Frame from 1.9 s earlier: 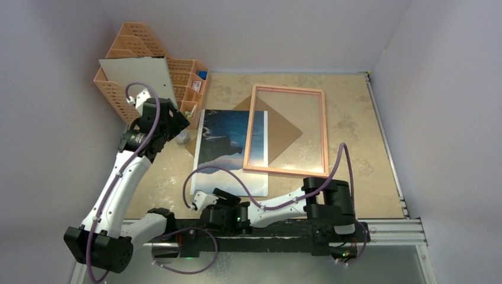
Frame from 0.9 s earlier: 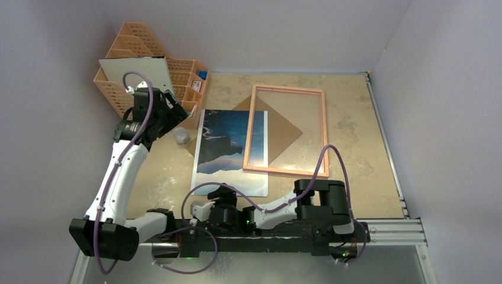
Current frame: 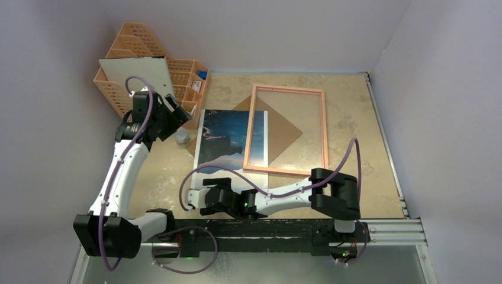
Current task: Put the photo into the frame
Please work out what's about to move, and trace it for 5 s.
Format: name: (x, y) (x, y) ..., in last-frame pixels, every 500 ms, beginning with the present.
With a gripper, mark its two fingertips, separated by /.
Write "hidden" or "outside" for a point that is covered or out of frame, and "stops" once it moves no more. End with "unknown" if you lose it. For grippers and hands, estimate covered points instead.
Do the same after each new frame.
seascape photo: (232, 151) (232, 151) (232, 151) (232, 147) (232, 147) (232, 146) (232, 144) stops
robot's left gripper: (176, 129)/(191, 116) (175, 128)/(189, 116) (171, 134)/(184, 121) (174, 140)/(187, 128) (173, 139)/(187, 126) (170, 139)/(184, 126) (163, 127)/(178, 114) (163, 127)/(178, 114) (171, 151)/(185, 138) (175, 160)/(188, 148) (176, 161)/(189, 149)
robot's right gripper: (214, 197)/(215, 180) (218, 196)/(220, 180) (217, 192)/(219, 179) (216, 183)/(218, 173) (207, 185)/(209, 175) (206, 173)/(206, 173) (201, 163)/(201, 163) (198, 187)/(202, 175) (208, 187)/(210, 175) (211, 183)/(212, 171) (212, 173)/(213, 165)

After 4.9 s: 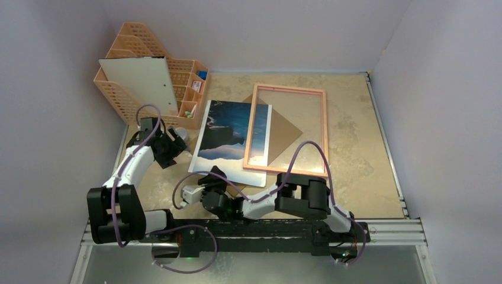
seascape photo: (234, 140) (233, 140) (225, 139) (210, 137) (215, 121) (246, 95) (270, 84) (291, 75) (297, 74) (295, 77) (290, 86)
robot's left gripper: (176, 161)/(189, 149) (172, 157)/(186, 145) (166, 145)/(180, 133) (149, 118)/(166, 105) (133, 102)/(151, 87) (159, 103)/(175, 92) (217, 111)/(233, 113) (249, 109)/(261, 125) (269, 107)/(285, 122) (266, 103)/(271, 106) (267, 106)/(268, 107)
robot's right gripper: (212, 173)/(213, 166) (211, 166)/(212, 166) (204, 161)/(204, 161) (194, 155)/(194, 155) (212, 124)/(212, 124) (249, 79)/(249, 79) (283, 64)/(283, 64) (306, 55)/(306, 55) (311, 52)/(311, 52) (310, 53)/(310, 53) (308, 50)/(310, 61)

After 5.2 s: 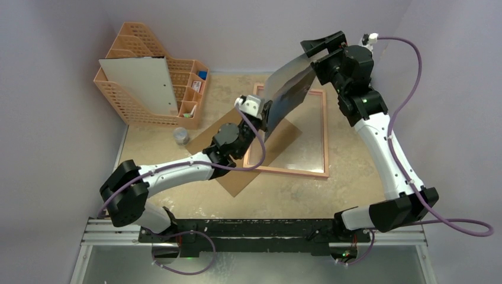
seascape photo: (289, 90) (277, 90) (264, 90) (255, 93) (248, 90) (243, 89) (246, 89) (265, 88) (286, 98) (289, 118) (290, 123)
robot's left gripper: (270, 99)/(272, 100) (262, 89)/(264, 89) (257, 79)/(258, 78) (246, 83)/(247, 83) (242, 82)/(243, 81) (241, 83)/(242, 82) (229, 84)/(244, 78) (207, 83)/(225, 75) (213, 103)/(232, 97) (223, 117)/(241, 112) (236, 122)/(249, 119)
robot's right gripper: (304, 42)/(313, 61) (320, 52)/(339, 62) (302, 81)/(324, 79) (251, 113)/(272, 102) (246, 119)/(265, 109) (258, 113)/(259, 112) (257, 111)/(257, 111) (280, 91)/(280, 91) (307, 110)/(307, 110) (315, 120)/(315, 120) (317, 126)/(317, 126)

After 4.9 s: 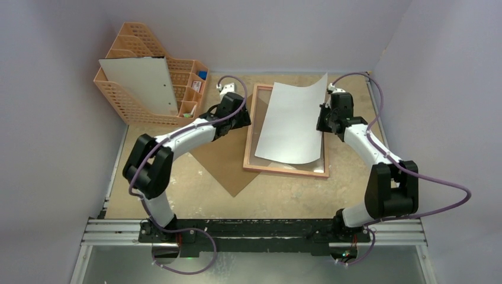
seascape photo: (291, 122) (285, 127) (282, 126) (283, 126) (286, 128) (287, 129) (287, 129) (297, 127) (306, 126) (332, 127) (336, 127)
wooden picture frame: (287, 130) (287, 130) (287, 130) (287, 130) (287, 130) (287, 130) (287, 130) (297, 129) (306, 127) (332, 128) (336, 128)
robot's left gripper: (235, 121)/(249, 118) (242, 127)/(249, 126) (245, 127)/(252, 125) (246, 127)/(252, 125) (241, 125)/(248, 124) (222, 137)/(230, 134) (212, 156)/(220, 154) (213, 156)/(221, 153) (214, 155)/(221, 153) (214, 155)/(221, 153) (212, 140)/(223, 137)
robot's right gripper: (318, 125)/(318, 125) (312, 130)/(312, 130) (309, 127)/(309, 127) (308, 127)/(314, 128) (313, 126)/(328, 128) (247, 122)/(257, 122) (230, 143)/(238, 144) (247, 130)/(255, 131) (259, 117)/(268, 119) (281, 115)/(292, 119) (284, 117)/(295, 121)

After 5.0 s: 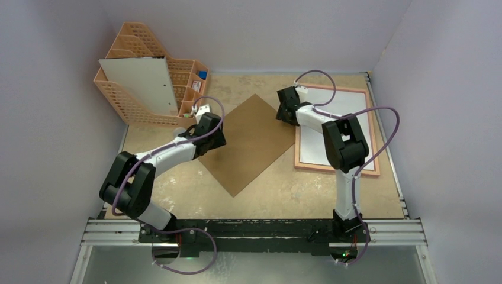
brown backing board: (245, 142) (245, 142) (244, 143) (243, 143) (242, 146) (242, 149) (247, 149) (256, 145) (268, 147) (276, 151) (278, 154)
robot's left gripper: (212, 142)/(222, 139) (219, 120)/(233, 119) (214, 120)/(229, 120) (215, 125)/(228, 125) (209, 138)/(221, 137) (208, 147)/(220, 145) (208, 148)/(220, 146) (213, 146)/(224, 144) (239, 145)/(249, 144) (242, 147)/(252, 145) (244, 147)/(254, 146)
robot's right gripper: (284, 117)/(295, 120) (278, 123)/(290, 128) (273, 144)/(287, 148) (270, 145)/(284, 149) (267, 137)/(282, 140) (269, 135)/(280, 137) (271, 134)/(279, 138) (274, 120)/(282, 124) (304, 123)/(311, 127) (306, 134)/(317, 141) (304, 141)/(316, 149)

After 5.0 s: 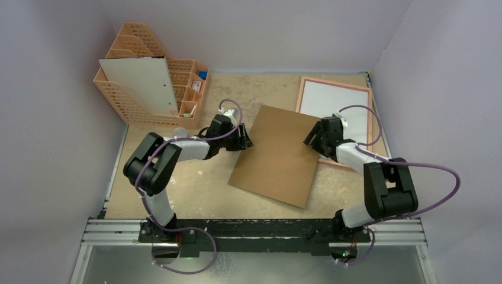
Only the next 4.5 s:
seascape photo: (333, 122) (333, 122) (333, 122) (333, 122) (333, 122) (333, 122) (332, 122) (326, 125) (301, 139) (283, 146)
wooden picture frame: (333, 122) (333, 122) (333, 122) (333, 122) (333, 122) (333, 122) (332, 122) (326, 126) (301, 139) (283, 146)
brown backing board: (278, 154) (277, 146) (276, 144) (292, 121) (340, 95) (371, 93) (374, 102) (357, 105) (325, 103) (314, 95)
robot's left gripper: (244, 147)/(254, 146) (245, 147)/(255, 146) (245, 147)/(255, 146) (247, 146)/(257, 144) (259, 133)/(271, 133) (285, 140)/(294, 140) (289, 140)/(295, 140) (281, 143)/(286, 143) (255, 162)/(260, 161) (236, 176)/(240, 175)
robot's right gripper: (304, 141)/(316, 149) (295, 125)/(304, 129) (295, 132)/(299, 134) (301, 121)/(301, 121) (354, 85)/(354, 85) (384, 97)/(384, 97) (380, 104)/(380, 104) (360, 101)/(360, 101) (339, 88)/(339, 88) (324, 86)/(324, 86)

